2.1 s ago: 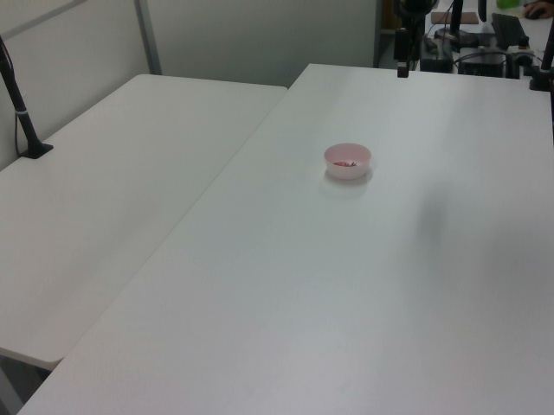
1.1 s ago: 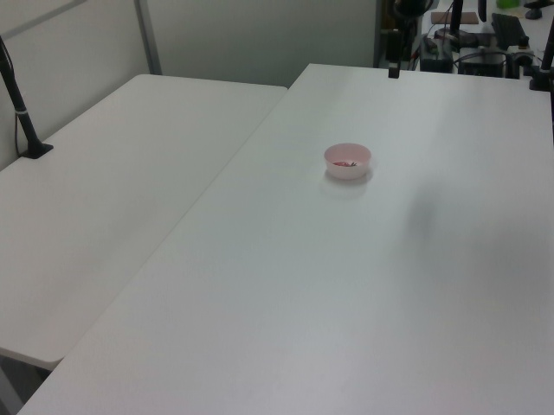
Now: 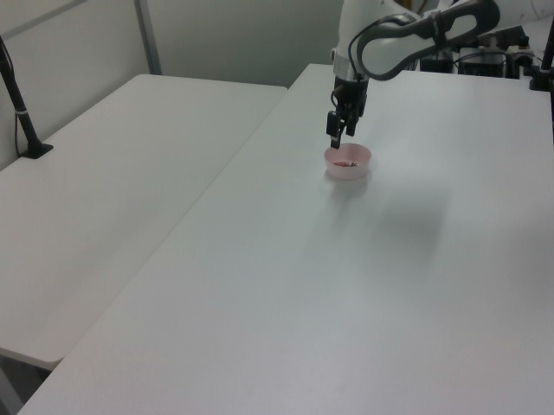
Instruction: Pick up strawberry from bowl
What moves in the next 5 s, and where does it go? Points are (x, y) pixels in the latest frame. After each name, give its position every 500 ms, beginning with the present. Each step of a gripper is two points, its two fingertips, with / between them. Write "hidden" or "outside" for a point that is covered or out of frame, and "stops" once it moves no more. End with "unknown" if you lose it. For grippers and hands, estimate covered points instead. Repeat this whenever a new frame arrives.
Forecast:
red strawberry with green leaves: (345, 168) (345, 168) (346, 165) (347, 162) (346, 162) (344, 156) (354, 159) stops
gripper: (349, 135)/(335, 147) (345, 151)/(332, 163) (346, 159)/(333, 171) (346, 158)/(333, 169) (344, 159)/(334, 167) (343, 154)/(332, 161) (342, 145)/(332, 151) (348, 147)/(339, 153) (355, 151)/(348, 160) (356, 160)/(349, 169) (354, 155)/(347, 164)

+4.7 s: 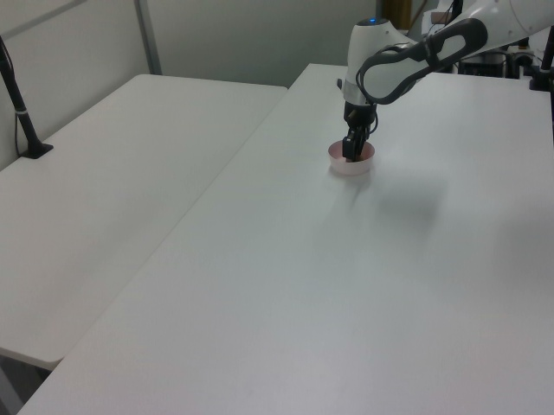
red strawberry with green leaves: (355, 160) (356, 161) (356, 161) (357, 160) (360, 157) (361, 158) (360, 159) (363, 160) (362, 160) (359, 155) (354, 145)
gripper: (356, 161)/(350, 169) (355, 145)/(345, 159) (358, 142)/(347, 157) (360, 154)/(352, 166) (359, 161)/(354, 169) (356, 156)/(352, 164) (356, 152)/(350, 162) (367, 152)/(357, 168) (366, 157)/(360, 168) (365, 158)/(361, 165) (357, 143)/(353, 149)

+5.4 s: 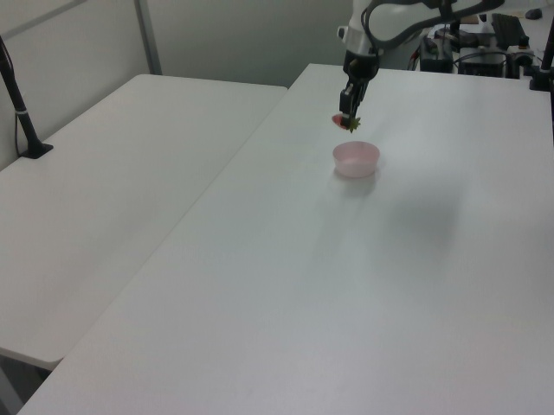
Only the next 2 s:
red strawberry with green leaves: (345, 122) (346, 107) (318, 133) (324, 133) (324, 135)
gripper: (350, 120)/(345, 125) (351, 106)/(345, 111) (354, 117)/(346, 124) (355, 84)/(337, 94) (392, 69)/(378, 82)

